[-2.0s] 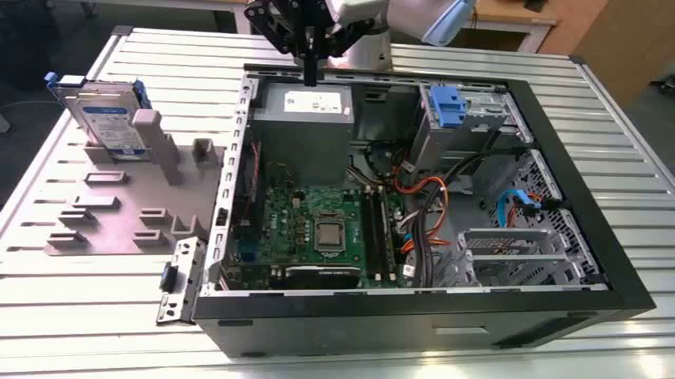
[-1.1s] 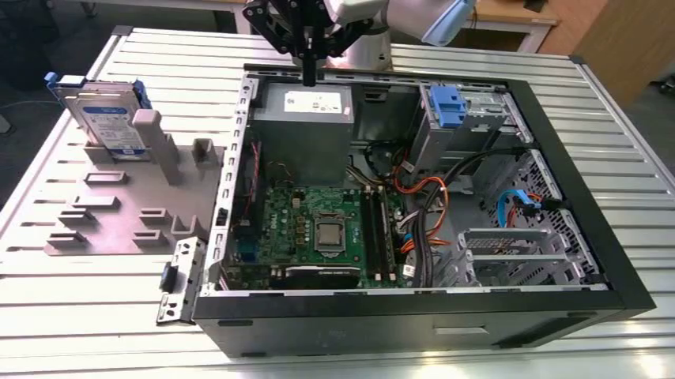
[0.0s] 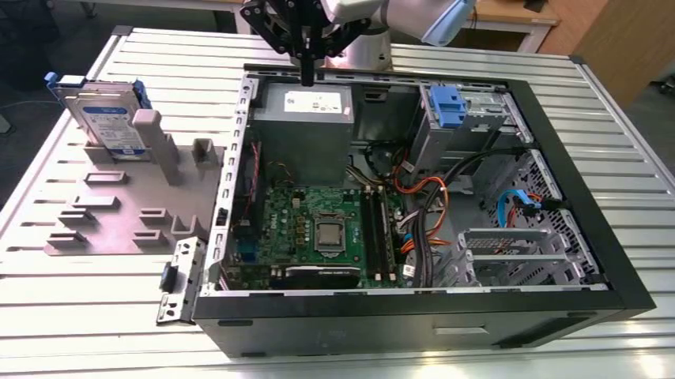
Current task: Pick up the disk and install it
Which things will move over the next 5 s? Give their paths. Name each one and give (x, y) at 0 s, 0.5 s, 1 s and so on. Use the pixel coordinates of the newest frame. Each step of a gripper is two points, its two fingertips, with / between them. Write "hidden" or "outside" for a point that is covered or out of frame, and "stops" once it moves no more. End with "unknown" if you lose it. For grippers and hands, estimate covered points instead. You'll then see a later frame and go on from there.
black robot gripper: (304, 85)/(310, 85) (303, 85)/(309, 85) (301, 85)/(308, 85) (300, 85)/(306, 85) (299, 85)/(305, 85) (298, 85)/(304, 85) (296, 85)/(303, 85) (294, 85)/(301, 85) (291, 85)/(297, 85) stops

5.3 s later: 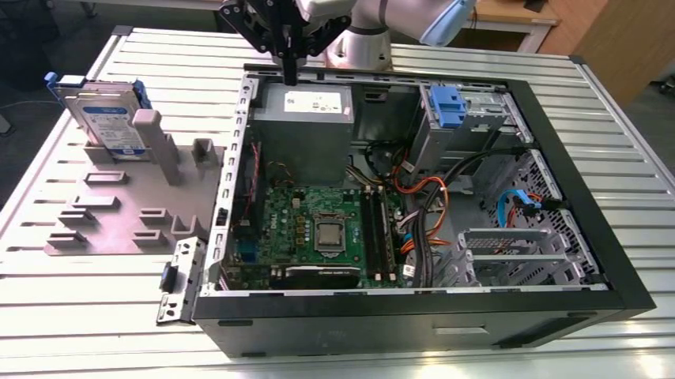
black robot gripper: (287, 84)/(293, 84) (285, 84)/(291, 84) (283, 84)/(289, 84) (281, 84)/(287, 84) (278, 84)/(285, 84) (277, 84)/(283, 84) (276, 84)/(282, 84) (274, 84)/(281, 84) stops

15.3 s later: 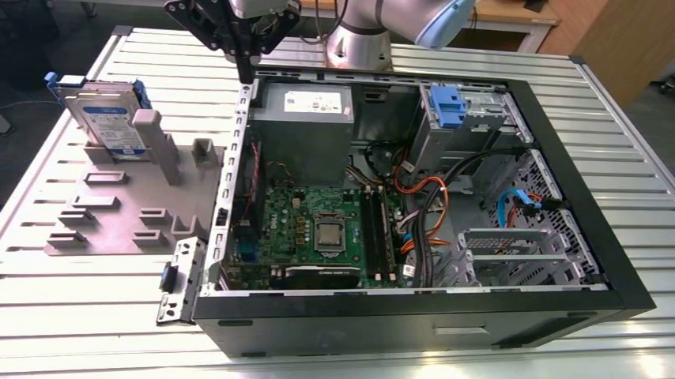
black robot gripper: (244, 83)/(250, 83) (242, 83)/(248, 83) (241, 83)/(247, 83) (239, 82)/(246, 82) (238, 82)/(244, 82) (236, 81)/(243, 81) (229, 80)/(236, 80) (222, 80)/(229, 80) (215, 80)/(221, 79) stops

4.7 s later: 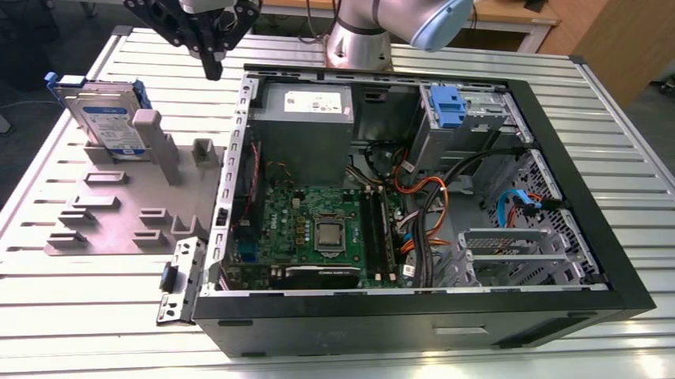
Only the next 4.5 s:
black robot gripper: (211, 80)/(217, 79) (209, 79)/(215, 79) (207, 79)/(214, 79) (206, 79)/(213, 79) (205, 79)/(212, 79) (204, 79)/(210, 79) (201, 79)/(208, 78) (196, 78)/(202, 78) (192, 78)/(198, 78) (189, 78)/(195, 78)

